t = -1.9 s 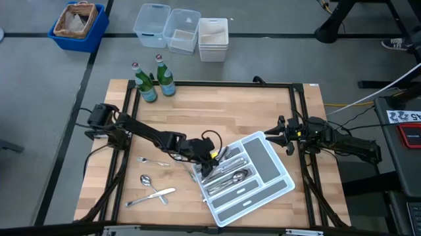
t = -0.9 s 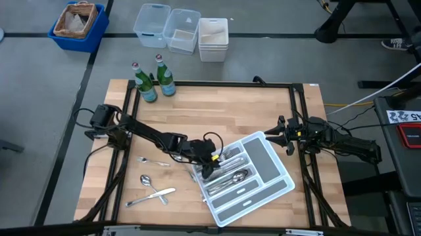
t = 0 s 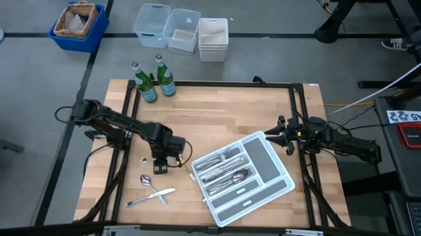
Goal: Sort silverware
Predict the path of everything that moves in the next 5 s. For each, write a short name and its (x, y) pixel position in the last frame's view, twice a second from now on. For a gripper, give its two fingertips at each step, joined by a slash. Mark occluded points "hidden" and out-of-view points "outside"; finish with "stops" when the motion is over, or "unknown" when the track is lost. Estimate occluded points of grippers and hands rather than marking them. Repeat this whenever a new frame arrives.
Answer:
silver fork: (153, 162) (153, 162) (153, 162) (154, 162) (159, 163) (172, 159) (184, 156) (191, 149) (197, 134) (206, 117) (212, 107)
robot's left gripper: (162, 164)/(162, 166) (151, 161)/(151, 164) (150, 159)/(150, 162) (150, 160)/(150, 161) (155, 160)/(155, 160) (162, 158)/(162, 158) (188, 158)/(188, 158) (193, 153)/(193, 153) (197, 135)/(197, 135) (211, 118)/(211, 118) (216, 109)/(216, 109)
robot's right gripper: (265, 138)/(264, 133) (265, 138)/(264, 133) (266, 138)/(264, 133) (265, 138)/(264, 133) (265, 138)/(264, 133) (265, 138)/(264, 133) (265, 138)/(264, 133) (266, 138)/(264, 133) (272, 130)/(270, 124) (268, 118)/(267, 114) (258, 116)/(258, 111)

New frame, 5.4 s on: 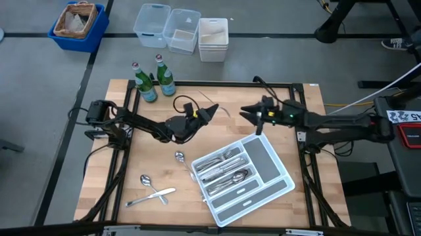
silver fork: (215, 104) (216, 104) (215, 104) (213, 105) (216, 108) (215, 122) (218, 130) (221, 137) (221, 154) (219, 157) (218, 159)
robot's left gripper: (218, 105)/(218, 105) (219, 105)/(219, 105) (219, 107)/(219, 107) (219, 107)/(219, 107) (219, 109)/(220, 108) (222, 121)/(224, 122) (222, 143)/(224, 145) (208, 154)/(210, 157) (190, 151)/(192, 154) (187, 150)/(189, 153) (187, 150)/(189, 153)
robot's right gripper: (240, 113)/(241, 108) (227, 114)/(228, 109) (224, 114)/(226, 109) (225, 111)/(225, 111) (225, 113)/(225, 113) (225, 124)/(225, 124) (229, 130)/(229, 130) (235, 138)/(235, 138) (234, 156)/(234, 156) (231, 155)/(231, 155) (231, 155)/(230, 153)

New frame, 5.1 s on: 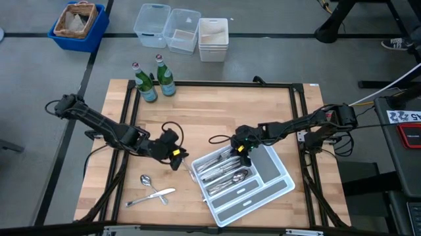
silver spoon: (185, 165) (185, 165) (185, 165) (185, 165) (185, 164) (185, 164) (185, 162) (186, 157) (188, 145) (199, 144) (198, 140)
robot's left gripper: (186, 151)/(189, 154) (173, 175)/(177, 175) (179, 169)/(183, 168) (185, 165)/(190, 164) (184, 165)/(188, 163) (181, 159)/(184, 158) (184, 155)/(184, 155) (185, 152)/(185, 152) (188, 142)/(188, 142) (203, 142)/(203, 142) (201, 141)/(201, 141)
robot's right gripper: (230, 155)/(230, 153) (228, 154)/(228, 150) (223, 151)/(223, 146) (222, 150)/(222, 145) (222, 150)/(222, 145) (222, 150)/(222, 145) (222, 150)/(222, 145) (221, 147)/(222, 142) (220, 143)/(222, 140) (207, 138)/(208, 134) (207, 136)/(209, 136)

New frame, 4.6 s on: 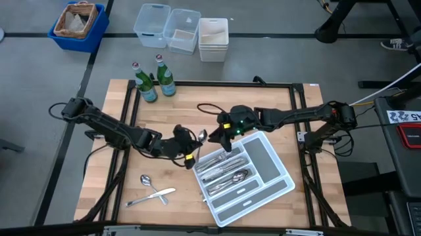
silver spoon: (200, 144) (197, 139) (192, 132) (188, 127) (190, 125) (193, 123) (193, 120) (194, 120) (195, 122) (195, 126) (209, 144)
robot's left gripper: (203, 143)/(203, 143) (201, 138)/(201, 138) (195, 128)/(195, 128) (192, 126)/(192, 126) (194, 125)/(194, 125) (197, 125)/(197, 125) (198, 122)/(198, 122) (199, 122)/(198, 123) (198, 126)/(199, 128) (196, 131)/(197, 134) (185, 142)/(187, 145)
robot's right gripper: (208, 140)/(208, 136) (206, 134)/(209, 134) (202, 124)/(204, 127) (201, 122)/(203, 125) (201, 122)/(203, 126) (201, 125)/(203, 128) (203, 127)/(203, 128) (203, 128)/(203, 128) (204, 129)/(204, 129) (204, 130)/(204, 130) (213, 150)/(213, 150)

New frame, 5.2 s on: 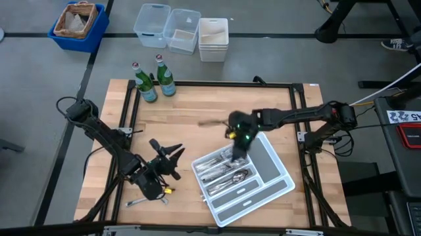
silver spoon: (218, 155) (226, 170) (225, 175) (224, 180) stops
slim silver utensil: (201, 189) (201, 189) (201, 189) (201, 189) (201, 189) (201, 189) (201, 189) (201, 189) (201, 189) (203, 198) (200, 204)
robot's left gripper: (183, 144)/(185, 147) (181, 141)/(183, 144) (183, 141)/(185, 144) (186, 152)/(188, 155) (195, 167)/(195, 171) (206, 184)/(205, 187) (201, 200)/(198, 207) (203, 199)/(200, 205) (204, 195)/(201, 202) (202, 192)/(199, 199) (193, 186)/(190, 192)
robot's right gripper: (229, 162)/(229, 162) (245, 169)/(245, 169) (240, 175)/(240, 175) (238, 176)/(238, 173) (239, 179)/(238, 174) (239, 175)/(239, 170) stops

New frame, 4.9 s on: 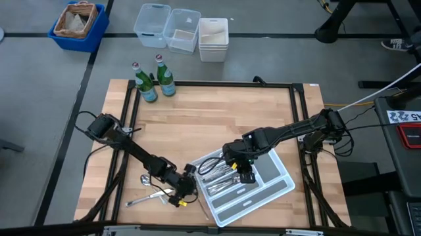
slim silver utensil: (201, 204) (197, 205) (197, 205) (197, 205) (197, 205) (197, 204) (198, 203) (200, 205) (205, 199) (212, 188) (220, 177)
robot's left gripper: (196, 188)/(193, 194) (193, 185)/(190, 191) (198, 194)/(194, 200) (199, 196)/(194, 201) (199, 195)/(194, 200) (194, 197)/(192, 199) (194, 198)/(194, 198) (195, 199)/(195, 199) (197, 198)/(197, 198) (205, 184)/(205, 184) (215, 169)/(215, 169)
robot's right gripper: (238, 173)/(237, 167) (238, 173)/(237, 167) (238, 173)/(237, 167) (238, 173)/(237, 167) (236, 174)/(234, 168) (235, 174)/(234, 168) (235, 174)/(234, 168) (235, 174)/(234, 168) (229, 177)/(228, 171) (221, 177)/(222, 172) (221, 171)/(222, 167)

